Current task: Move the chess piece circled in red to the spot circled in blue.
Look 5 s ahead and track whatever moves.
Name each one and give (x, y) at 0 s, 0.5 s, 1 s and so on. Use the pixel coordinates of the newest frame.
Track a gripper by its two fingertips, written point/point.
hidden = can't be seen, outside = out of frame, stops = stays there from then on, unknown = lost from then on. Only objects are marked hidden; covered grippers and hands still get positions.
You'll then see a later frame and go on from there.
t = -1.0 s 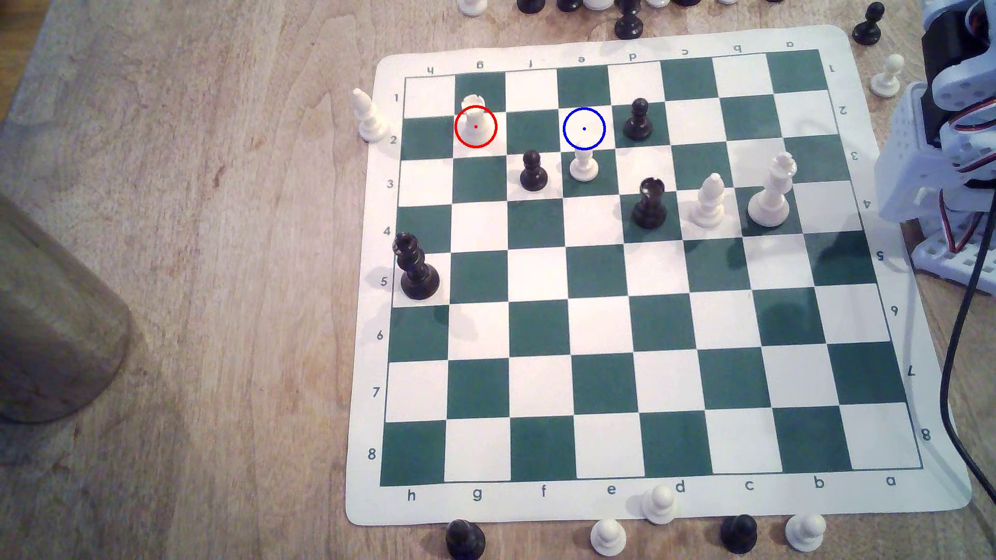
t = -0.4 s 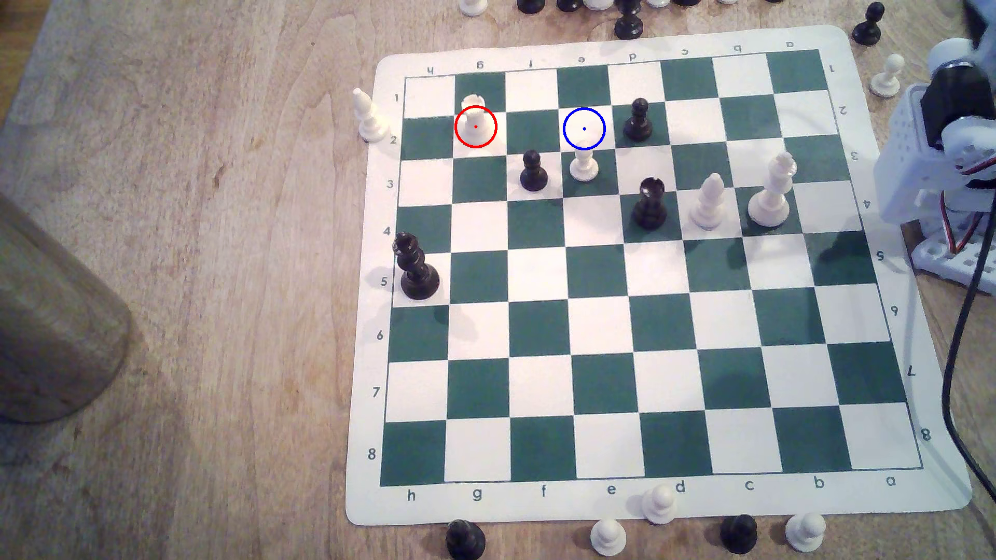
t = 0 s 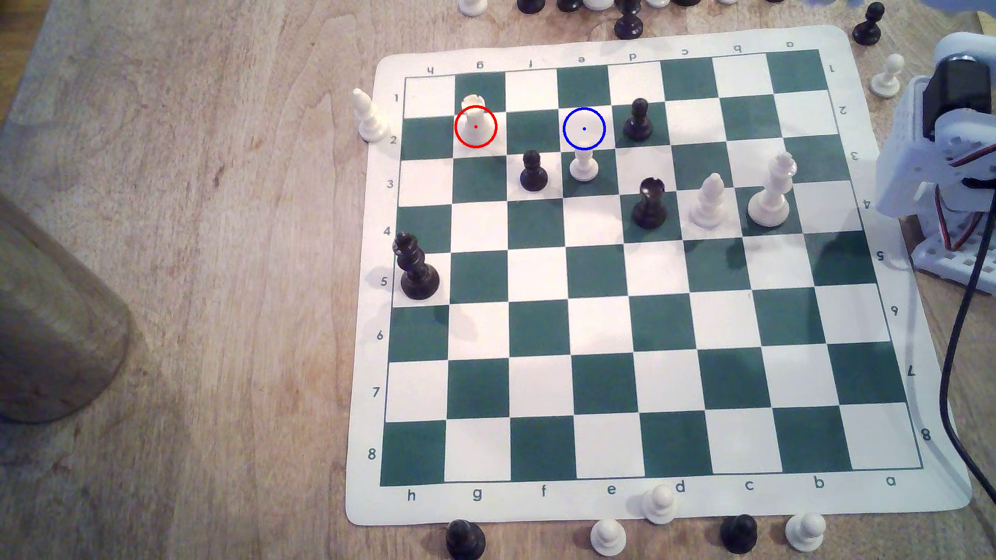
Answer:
white chess rook: (475, 118) (475, 118) (475, 118) (475, 118) (475, 118) (477, 113) (488, 90) (555, 92) (566, 103) (576, 113) (585, 121)
gripper: outside (570, 23)/(569, 27) (501, 55)/(488, 74) (480, 77)/(463, 99) (470, 100)/(456, 120) (475, 106)/(471, 112) (465, 77)/(460, 83) (551, 81)/(547, 87) (569, 90)/(565, 96) (574, 100)/(571, 106) (579, 102)/(575, 109)

